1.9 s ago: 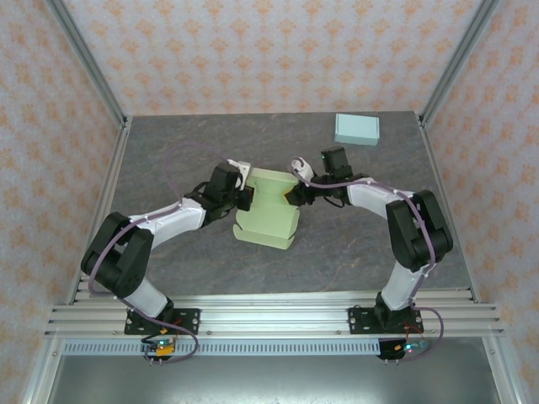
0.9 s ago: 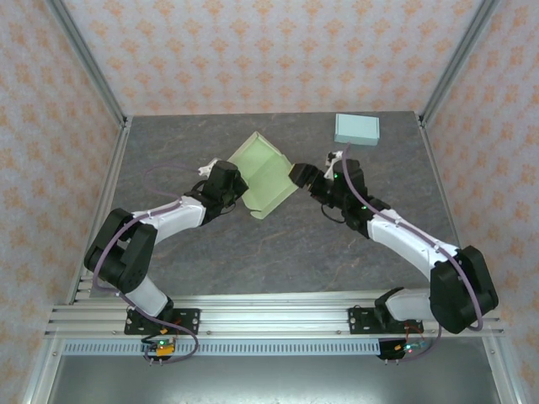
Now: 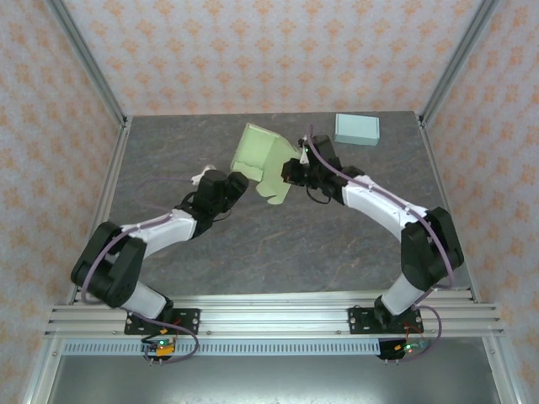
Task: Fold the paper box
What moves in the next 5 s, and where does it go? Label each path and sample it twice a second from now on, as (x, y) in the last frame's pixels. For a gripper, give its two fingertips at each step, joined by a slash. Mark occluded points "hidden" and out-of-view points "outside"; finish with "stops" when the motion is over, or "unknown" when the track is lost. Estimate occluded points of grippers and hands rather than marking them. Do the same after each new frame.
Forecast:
light green paper box: (266, 161) (289, 178) (292, 185) (290, 191) (288, 184) (285, 168) (287, 159) (287, 155) (288, 155) (285, 151) (284, 156)
robot's left gripper: (234, 191)/(243, 179) (206, 185)/(227, 175) (235, 188)/(253, 183) (261, 194)/(275, 191) (266, 193)/(272, 192) (259, 176)/(265, 172) (261, 176)/(267, 171) (261, 174)/(266, 169) (261, 173)/(266, 169) (258, 172)/(264, 169) (256, 174)/(263, 171)
robot's right gripper: (283, 171)/(284, 171) (309, 173)/(310, 171) (307, 179)/(307, 178) (307, 178)/(308, 178) (301, 180)/(308, 167) (322, 172)/(336, 172) (299, 176)/(311, 177) (296, 168)/(308, 170) (296, 169)/(304, 171) (287, 170)/(297, 173) (288, 172)/(289, 172)

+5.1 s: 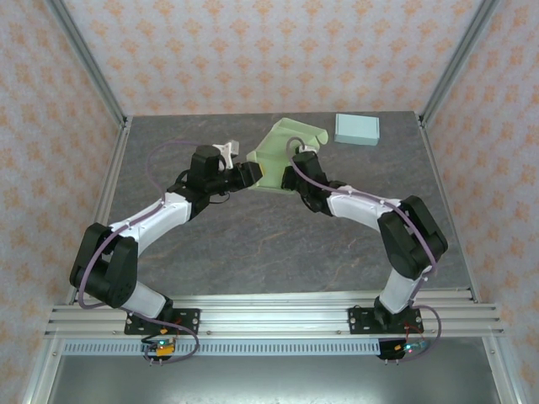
light green paper box: (284, 157) (288, 160) (285, 158) (283, 158) (278, 150) (273, 140) (272, 137) (271, 139) (271, 143) (273, 151) (275, 154)
robot's left gripper: (256, 173)/(263, 171) (259, 175)/(266, 173) (257, 170)/(264, 168) (253, 167)/(261, 165) (252, 165)/(258, 160) (252, 156)/(255, 149) (252, 155)/(255, 147) (253, 157)/(255, 149) (250, 162)/(254, 154) (246, 163)/(252, 158) (249, 164)/(255, 158)
robot's right gripper: (290, 171)/(291, 171) (294, 174)/(306, 177) (292, 176)/(303, 178) (287, 171)/(290, 171) (305, 166)/(316, 175) (301, 146)/(295, 165) (296, 135)/(287, 148) (288, 134)/(283, 143) (288, 142)/(286, 153) (297, 149)/(305, 159) (297, 161)/(306, 163)

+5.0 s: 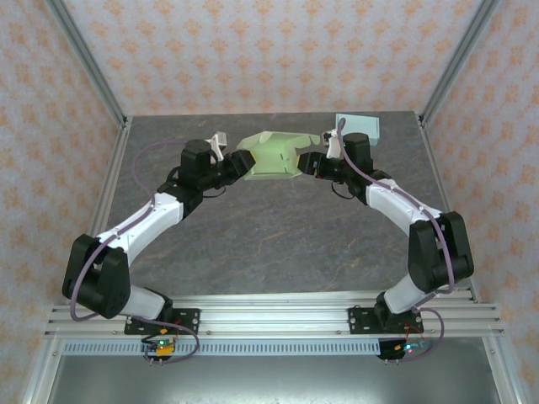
robot's right gripper: (297, 161)/(306, 163) (292, 161)/(298, 163) (287, 160)/(292, 161) (285, 156)/(292, 156) (284, 159)/(296, 160) (290, 170)/(304, 170) (289, 157)/(297, 156) (290, 154)/(298, 153) (285, 162)/(299, 160) (283, 177)/(292, 169) (287, 179)/(296, 171)

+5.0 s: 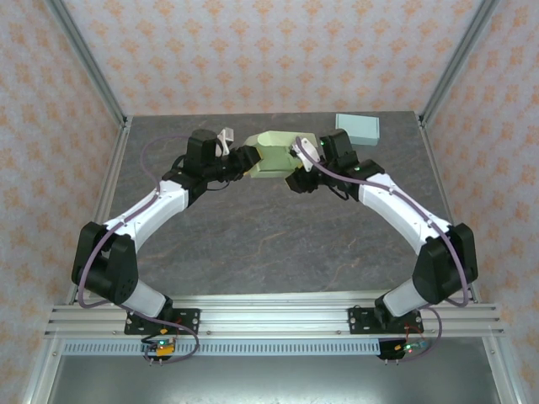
light green paper box: (279, 154) (280, 150) (280, 143) (283, 134) (286, 132) (286, 130) (287, 136) (282, 128) (280, 128) (279, 129) (279, 124)
robot's left gripper: (256, 163)/(262, 157) (256, 162)/(263, 156) (257, 163)/(263, 158) (257, 158)/(263, 154) (261, 159)/(268, 156) (259, 155)/(266, 152) (259, 146)/(265, 141) (258, 141)/(262, 135) stops
robot's right gripper: (287, 179)/(296, 170) (293, 179)/(301, 170) (295, 155)/(307, 150) (295, 154)/(305, 153) (294, 149)/(297, 149) (293, 144)/(305, 146) (304, 131)/(307, 147) (303, 119)/(295, 137) (296, 118)/(290, 128) (293, 121)/(291, 128) (297, 118)/(291, 131)

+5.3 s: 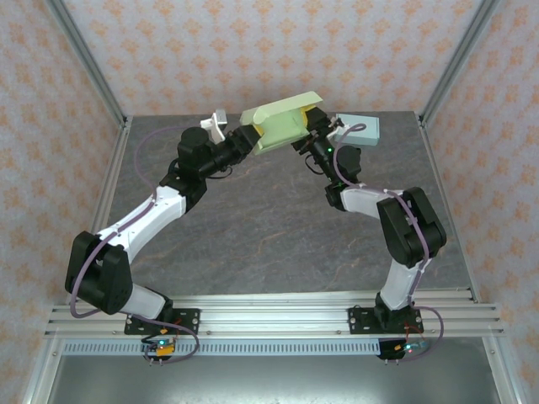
light green paper box: (280, 121) (278, 122) (276, 137) (277, 150) (278, 162) (279, 174) (280, 176) (280, 174) (280, 170) (280, 167) (279, 163)
robot's left gripper: (258, 137)/(262, 131) (255, 136)/(260, 130) (254, 145)/(259, 139) (264, 178)/(270, 173) (254, 184)/(267, 177) (236, 170)/(255, 166) (244, 173)/(264, 182) (249, 162)/(263, 168) (254, 160)/(263, 163) (252, 162)/(260, 164) (253, 154)/(256, 155)
robot's right gripper: (301, 106)/(292, 119) (292, 109)/(287, 117) (307, 133)/(302, 148) (323, 159)/(332, 170) (334, 158)/(352, 168) (327, 146)/(344, 152) (314, 168)/(330, 167) (301, 167)/(312, 162) (297, 161)/(308, 157) (297, 153)/(306, 150) (298, 152)/(302, 150)

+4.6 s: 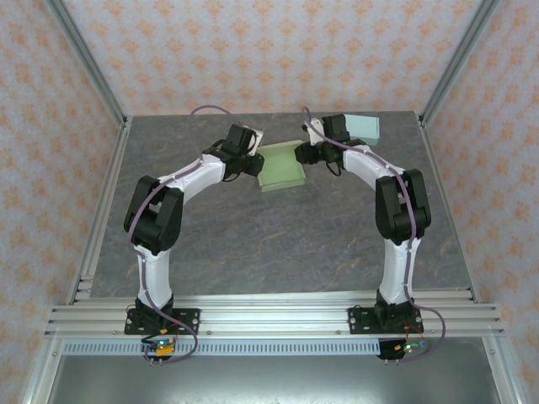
light green paper box: (280, 166) (279, 162) (277, 164) (279, 174) (279, 177) (279, 178) (281, 183) (283, 189) (283, 192) (282, 189) (280, 188)
robot's left gripper: (252, 161)/(259, 163) (253, 153)/(256, 154) (255, 155)/(257, 155) (258, 170)/(262, 170) (252, 176)/(261, 176) (234, 147)/(248, 144) (252, 179)/(264, 180) (248, 186)/(261, 187) (252, 189)/(261, 189) (252, 185)/(256, 185) (246, 185)/(256, 184)
robot's right gripper: (297, 153)/(306, 150) (296, 152)/(301, 151) (295, 158)/(298, 158) (297, 178)/(301, 177) (300, 182)/(313, 181) (312, 140)/(329, 143) (301, 176)/(318, 175) (310, 166)/(327, 170) (304, 175)/(319, 182) (294, 173)/(306, 183) (291, 175)/(295, 183)

